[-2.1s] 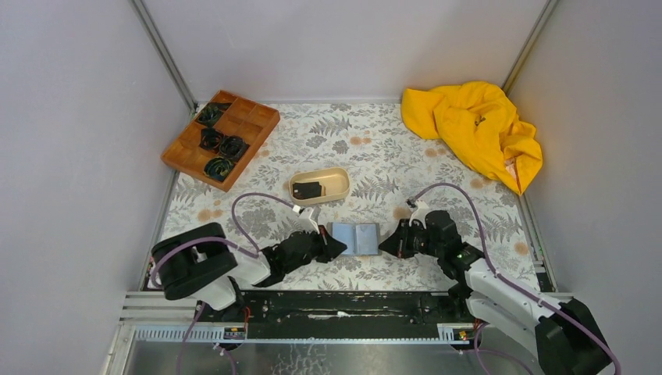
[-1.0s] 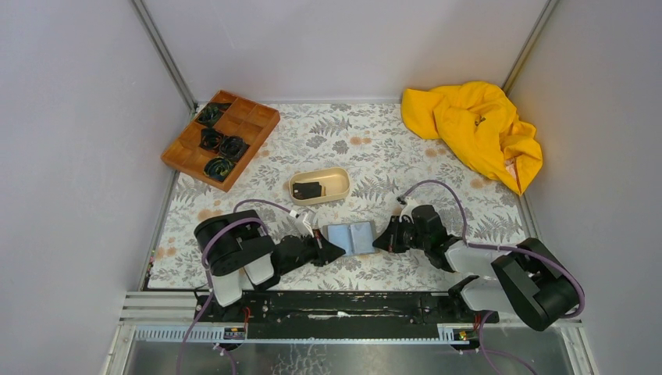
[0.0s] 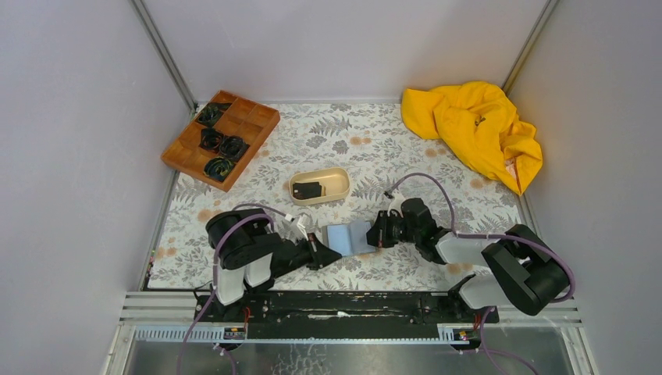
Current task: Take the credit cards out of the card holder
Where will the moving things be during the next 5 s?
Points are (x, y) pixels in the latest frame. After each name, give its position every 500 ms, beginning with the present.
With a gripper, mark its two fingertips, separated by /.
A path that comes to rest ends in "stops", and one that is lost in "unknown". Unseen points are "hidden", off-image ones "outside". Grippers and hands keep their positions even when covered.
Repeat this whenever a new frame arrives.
robot's left gripper: (341, 253)/(341, 253) (342, 242)/(342, 242) (334, 238)/(337, 238) (335, 243)/(338, 242) (347, 236)/(353, 234) (350, 239)/(358, 237) (352, 238)/(359, 236) (352, 239)/(357, 237) (346, 238)/(353, 236) stops
robot's right gripper: (361, 239)/(361, 239) (343, 244)/(343, 244) (340, 242)/(340, 242) (344, 236)/(344, 236) (358, 232)/(359, 232) (370, 235)/(370, 235) (370, 237)/(370, 237) (368, 237)/(368, 237) (367, 238)/(367, 238) stops

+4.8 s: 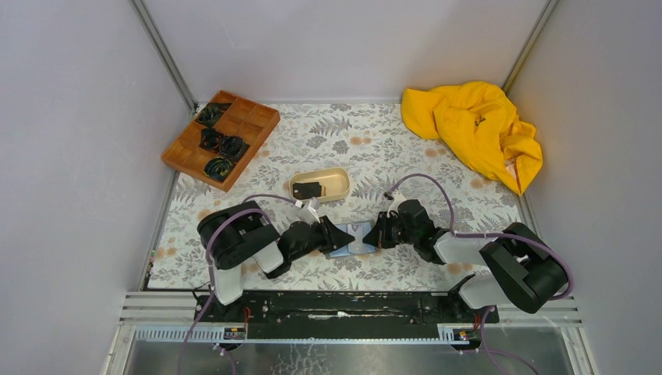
white credit card: (357, 238) (354, 239) (352, 240) (350, 241) (347, 242) (342, 239) (339, 230) (335, 221) (334, 225) stops
robot's left gripper: (351, 237)/(354, 236) (351, 238)/(352, 238) (348, 240)/(348, 240) (346, 241)/(347, 240) (344, 241)/(344, 241) (331, 242)/(331, 242) (331, 233)/(331, 233) (331, 224)/(331, 224) (330, 228)/(330, 228) stops
robot's right gripper: (364, 239)/(364, 239) (363, 239)/(363, 239) (363, 240)/(363, 240) (362, 240)/(362, 240) (362, 240)/(362, 240) (362, 240)/(362, 240) (365, 240)/(366, 240) (352, 239)/(357, 237) (349, 240)/(353, 237) (342, 240)/(344, 239) (346, 241)/(349, 237)

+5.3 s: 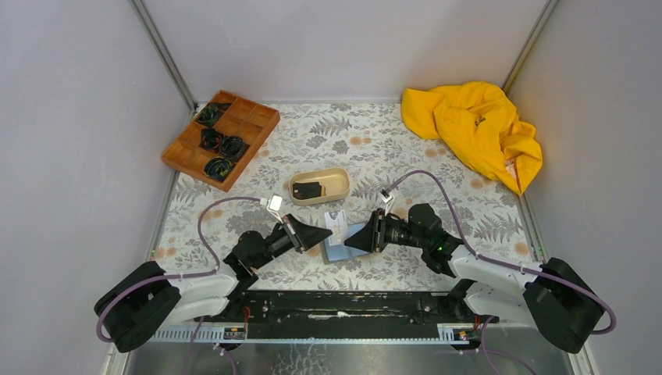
white credit card: (336, 227) (339, 238) (342, 250) (344, 257) (338, 243) (332, 225) (329, 216) (331, 218) (328, 210) (322, 199) (316, 189)
robot's left gripper: (332, 231)/(332, 231) (333, 232)/(335, 232) (339, 237)/(340, 244) (344, 251)/(344, 251) (332, 236)/(332, 236) (316, 211)/(316, 211) (314, 208)/(314, 208) (319, 210)/(319, 210) (317, 207)/(316, 210) (291, 205)/(285, 216) (300, 212)/(301, 218)
robot's right gripper: (344, 242)/(347, 240) (344, 241)/(344, 241) (352, 260)/(352, 260) (355, 271)/(355, 271) (356, 256)/(359, 246) (354, 237)/(356, 229) (348, 225)/(349, 217) (337, 224)/(338, 219) (335, 219)/(335, 219) (332, 166)/(332, 166) (322, 191)/(322, 191)

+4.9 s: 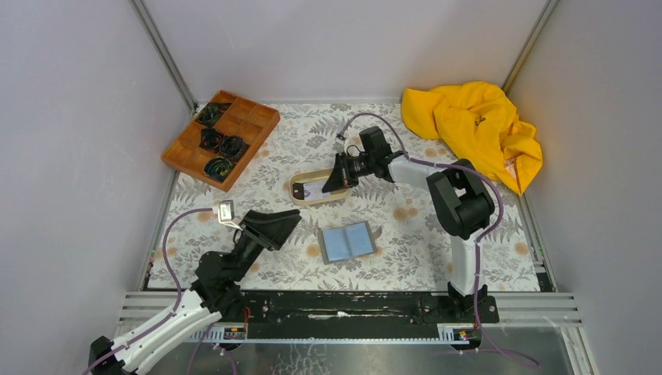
robot's left gripper: (299, 212)/(300, 218) (302, 213)/(304, 218) (302, 213)/(305, 218) (303, 213)/(306, 218) (303, 213)/(307, 218) (305, 215)/(309, 218) (306, 215)/(311, 218) (306, 215)/(311, 218) (315, 219)/(320, 222) (337, 245)/(337, 245) (338, 252)/(338, 252)
robot's right gripper: (322, 189)/(322, 189) (315, 181)/(315, 181) (314, 183)/(314, 183) (313, 186)/(313, 186) (313, 186)/(317, 187) (315, 183)/(319, 182) (306, 187)/(310, 186) (316, 186)/(321, 185) (342, 182)/(343, 182) (369, 225)/(369, 225) (365, 234)/(369, 233)

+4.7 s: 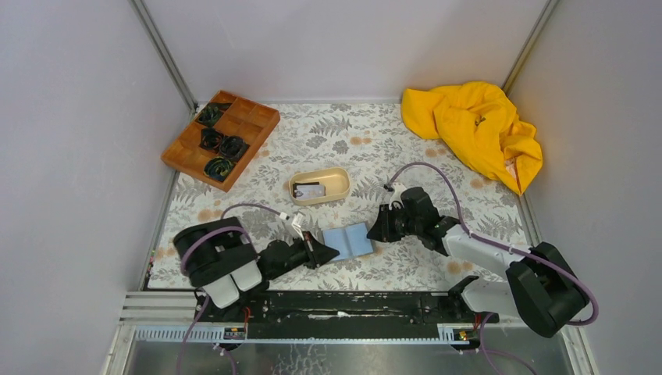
robot's right gripper: (368, 235)/(370, 234) (365, 238)/(369, 237) (359, 242)/(363, 241) (361, 239)/(367, 237) (362, 242)/(368, 240) (358, 243)/(364, 242) (363, 242)/(370, 240) (362, 241)/(371, 239) (364, 241)/(371, 239) (348, 245)/(352, 243) (347, 238)/(353, 236)

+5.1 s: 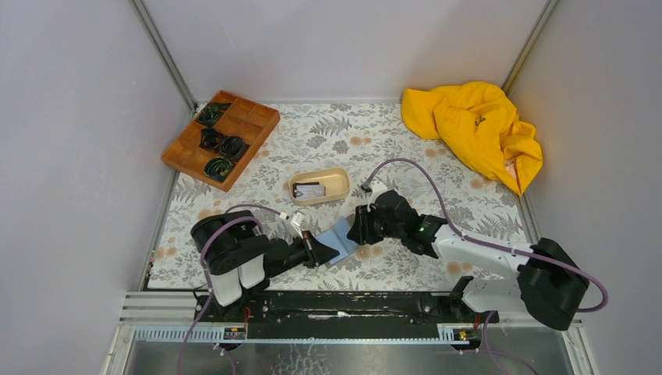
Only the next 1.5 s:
robot's left gripper: (338, 250)/(338, 250) (333, 235)/(341, 237) (286, 219)/(309, 215) (256, 214)/(284, 204)
robot's right gripper: (348, 235)/(355, 232) (356, 236)/(374, 229) (361, 231)/(380, 223) (398, 213)/(398, 213)

